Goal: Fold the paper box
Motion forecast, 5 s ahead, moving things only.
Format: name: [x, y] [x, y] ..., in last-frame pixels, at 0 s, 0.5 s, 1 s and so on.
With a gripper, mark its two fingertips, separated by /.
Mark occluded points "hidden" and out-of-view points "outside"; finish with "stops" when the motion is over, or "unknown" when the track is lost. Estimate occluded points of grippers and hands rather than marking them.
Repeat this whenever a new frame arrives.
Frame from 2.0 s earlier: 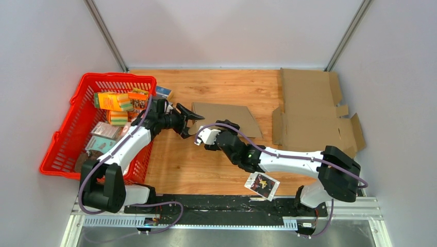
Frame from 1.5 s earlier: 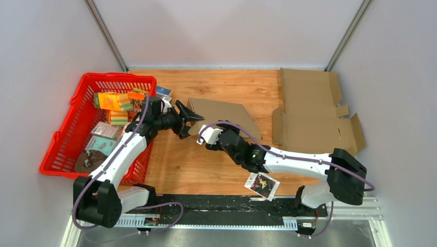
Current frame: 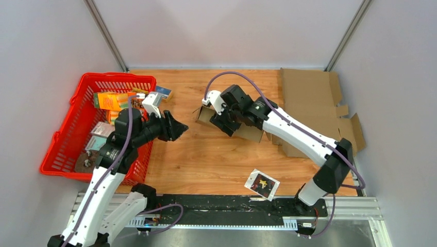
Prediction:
robot's left gripper: [180, 124]/[188, 126] [185, 108]/[194, 111] [191, 103]/[198, 106] [196, 104]/[197, 104] [197, 104]/[197, 104] [198, 104]/[198, 104] [196, 109]/[196, 109] [194, 113]/[194, 113] stops
robot's right gripper: [224, 131]/[231, 119] [223, 125]/[228, 114] [222, 124]/[227, 113] [221, 124]/[227, 113] [221, 124]/[227, 113] [221, 124]/[226, 113] [220, 126]/[230, 115] [255, 127]/[269, 122] [260, 130]/[263, 129] [257, 126]/[257, 126] [258, 125]/[258, 125]

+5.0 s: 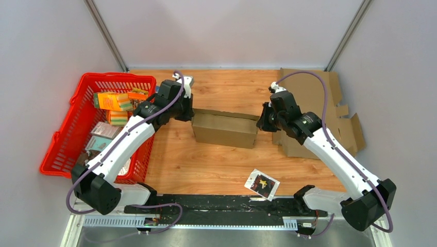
folded brown cardboard box: [225, 128] [224, 131] [222, 128] [221, 129] [221, 133] [221, 137] [223, 147] [224, 172] [224, 173] [222, 155] [222, 148]
robot's left gripper: [193, 115]/[193, 115] [192, 118]/[192, 118] [188, 118]/[188, 118] [188, 118]/[188, 118] [181, 127]/[189, 128] [203, 121]/[203, 121] [197, 126]/[200, 126] [197, 133]/[203, 134] [210, 129]/[213, 129] [205, 132]/[207, 132] [196, 135]/[199, 136]
robot's right gripper: [258, 125]/[258, 125] [249, 128]/[263, 128] [249, 110]/[261, 122] [246, 113]/[254, 121] [247, 121]/[255, 128] [248, 120]/[255, 124] [241, 119]/[249, 121] [236, 144]/[249, 144] [235, 197]/[235, 197] [238, 169]/[238, 169] [244, 155]/[245, 155]

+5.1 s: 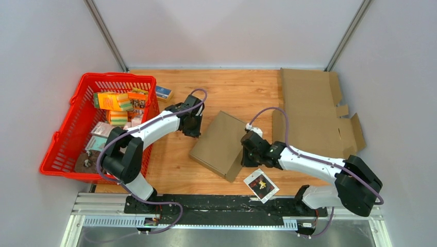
robot's left gripper: [195, 136]/[197, 136] [192, 149]/[192, 149] [191, 148]/[192, 148] [193, 151]/[193, 151] [191, 146]/[196, 146] [198, 117]/[198, 117] [203, 117]/[203, 117] [195, 113]/[196, 113] [201, 118]/[201, 118] [190, 116]/[193, 116] [196, 160]/[196, 160]
robot's right gripper: [242, 164]/[242, 164] [230, 172]/[230, 172] [234, 171]/[235, 171] [229, 178]/[229, 178] [241, 163]/[243, 163] [254, 124]/[254, 124] [239, 125]/[239, 125] [249, 125]/[249, 125] [240, 119]/[240, 119] [252, 126]/[253, 126] [256, 166]/[256, 166]

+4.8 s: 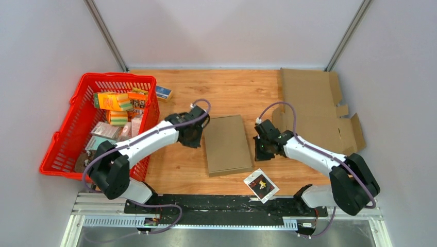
folded brown cardboard box: [228, 145] [228, 147] [227, 147] [226, 147] [226, 147] [225, 146] [222, 141] [219, 132] [206, 112] [195, 93] [195, 93]
robot's left gripper: [193, 146]/[193, 146] [204, 162]/[204, 162] [199, 159]/[201, 159] [195, 154]/[195, 154] [200, 166]/[200, 166] [196, 163]/[199, 163] [194, 143]/[202, 145] [201, 127]/[207, 128] [188, 95]/[192, 94] [176, 76]/[188, 77] [209, 102]/[219, 105]
robot's right gripper: [256, 159]/[256, 159] [249, 170]/[249, 170] [249, 165]/[252, 165] [252, 166]/[252, 166] [243, 178]/[243, 178] [244, 170]/[247, 171] [242, 148]/[252, 149] [232, 130]/[238, 132] [215, 92]/[221, 95] [226, 95]/[241, 99] [272, 123]/[289, 128]

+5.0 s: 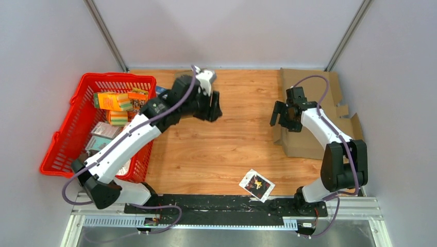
large unfolded cardboard box blank: [315, 114] [307, 116] [265, 108] [257, 105] [250, 103] [240, 100] [220, 98] [221, 101] [217, 97] [206, 84] [213, 77]
robot's left gripper: [210, 109]/[221, 113] [206, 148]/[214, 152] [203, 136]/[214, 139] [208, 130]/[219, 131] [216, 122]/[219, 122] [206, 108]/[206, 108] [195, 101]/[195, 101] [196, 105]/[196, 105] [187, 105]/[194, 107] [164, 109]/[171, 111] [172, 102]/[174, 103]
robot's right gripper: [271, 125]/[288, 130] [266, 127]/[267, 127] [230, 106]/[230, 106] [220, 95]/[220, 96] [224, 89]/[224, 90] [245, 79]/[260, 81] [219, 102]/[235, 81] [220, 80]/[229, 71] [228, 70]/[228, 70] [243, 57]/[243, 57] [257, 69]/[257, 69]

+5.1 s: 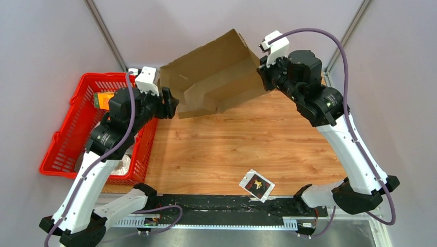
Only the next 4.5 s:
folded brown cardboard box: [195, 93] [195, 93] [189, 93] stops
large unfolded cardboard box blank: [214, 76] [215, 76] [222, 91] [222, 100] [227, 110] [234, 112] stops
robot's left gripper: [163, 96]/[177, 99] [166, 84]/[168, 84] [173, 72]/[173, 72] [174, 75]/[174, 75] [176, 73]/[184, 77] [180, 69]/[188, 71] [220, 117]/[225, 119] [245, 115]/[251, 118] [252, 106]/[258, 109] [233, 97]/[240, 100]
robot's right gripper: [258, 69]/[258, 69] [261, 70]/[261, 70] [249, 64]/[273, 45] [213, 80]/[226, 56] [219, 71]/[219, 70] [239, 78]/[254, 64] [271, 74]/[288, 78] [283, 80]/[291, 86] [281, 78]/[286, 82] [280, 82]/[281, 83]

